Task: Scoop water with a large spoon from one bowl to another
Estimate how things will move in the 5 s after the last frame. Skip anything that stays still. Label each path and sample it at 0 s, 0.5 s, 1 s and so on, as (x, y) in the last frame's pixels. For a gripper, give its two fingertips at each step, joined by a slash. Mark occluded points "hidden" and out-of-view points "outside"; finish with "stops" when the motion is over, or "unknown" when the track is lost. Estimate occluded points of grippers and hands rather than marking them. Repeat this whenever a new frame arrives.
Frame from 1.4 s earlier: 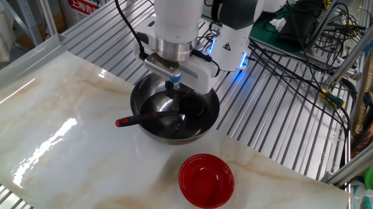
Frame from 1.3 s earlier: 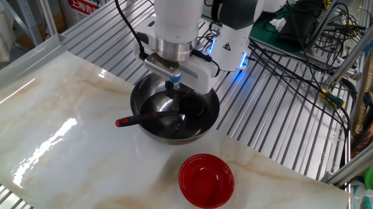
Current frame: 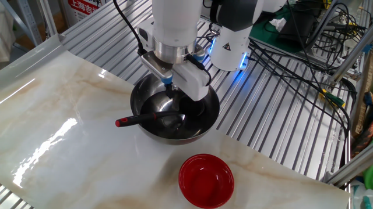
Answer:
gripper: (170, 96)/(170, 96) (168, 96)/(168, 96) (160, 97)/(160, 97) (157, 98)/(157, 98) (157, 98)/(157, 98) (156, 98)/(156, 98) (156, 98)/(156, 98) stops

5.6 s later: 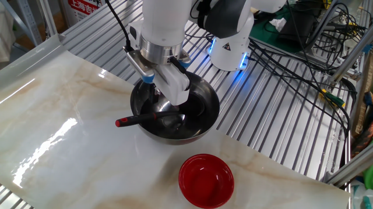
gripper: (153, 99)/(153, 99) (153, 99)/(153, 99) (153, 99)/(153, 99) (143, 92)/(160, 113) (139, 101)/(157, 120) (140, 102)/(158, 121) (141, 104)/(159, 123) (141, 106)/(159, 124) (142, 110)/(159, 127) stops

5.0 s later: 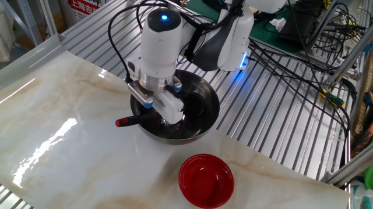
black ladle with red-tipped handle: (166, 113) (166, 113) (166, 113) (166, 113) (166, 113) (165, 111) (165, 111) (165, 111) (165, 108) (164, 99) (163, 96)
gripper: (142, 111)/(159, 129) (142, 112)/(159, 129) (142, 112)/(159, 129) (140, 114)/(158, 130) (140, 114)/(158, 130) (140, 114)/(158, 130) (140, 114)/(158, 130) (146, 120)/(150, 124) (146, 117)/(150, 121) (145, 105)/(149, 109) (144, 102)/(148, 106)

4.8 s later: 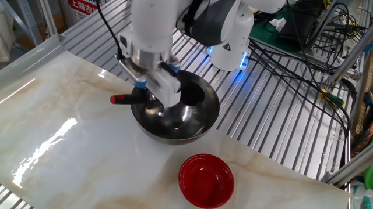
black ladle with red-tipped handle: (163, 96) (162, 96) (161, 96) (161, 98) (162, 98) (161, 99) (162, 100) (162, 102) (163, 105) stops
gripper: (144, 103)/(148, 107) (144, 102)/(148, 106) (141, 101)/(145, 105) (141, 101)/(145, 106) (141, 102)/(145, 107) (140, 103)/(144, 108) (140, 104)/(144, 109) (141, 104)/(144, 110) (141, 107)/(144, 112) (140, 110)/(143, 116) (140, 110)/(143, 116)

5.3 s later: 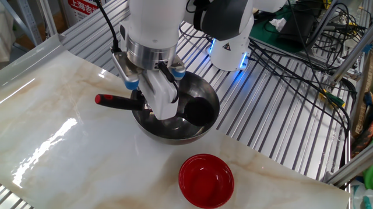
black ladle with red-tipped handle: (162, 107) (161, 108) (161, 108) (160, 108) (160, 109) (159, 109) (161, 110) (167, 117) (171, 124) (173, 132) (175, 139)
gripper: (140, 111)/(143, 116) (139, 110)/(143, 116) (139, 111)/(143, 117) (138, 111)/(141, 117) (138, 111)/(141, 117) (136, 111)/(139, 117) (138, 112)/(141, 118) (144, 119)/(146, 125) (146, 123)/(148, 129) (148, 131)/(151, 137) (152, 138)/(154, 144)

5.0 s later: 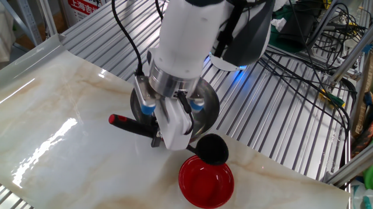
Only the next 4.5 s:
black ladle with red-tipped handle: (175, 139) (177, 145) (178, 151) (178, 155) (178, 158) (178, 160) (180, 162) (181, 163) (184, 165) (186, 168)
gripper: (152, 138)/(154, 144) (153, 145)/(155, 151) (155, 149)/(157, 155) (155, 153)/(157, 159) (155, 156)/(157, 162) (156, 157)/(158, 164) (157, 160)/(159, 166) (157, 160)/(159, 167) (160, 163)/(161, 170) (161, 165)/(162, 171)

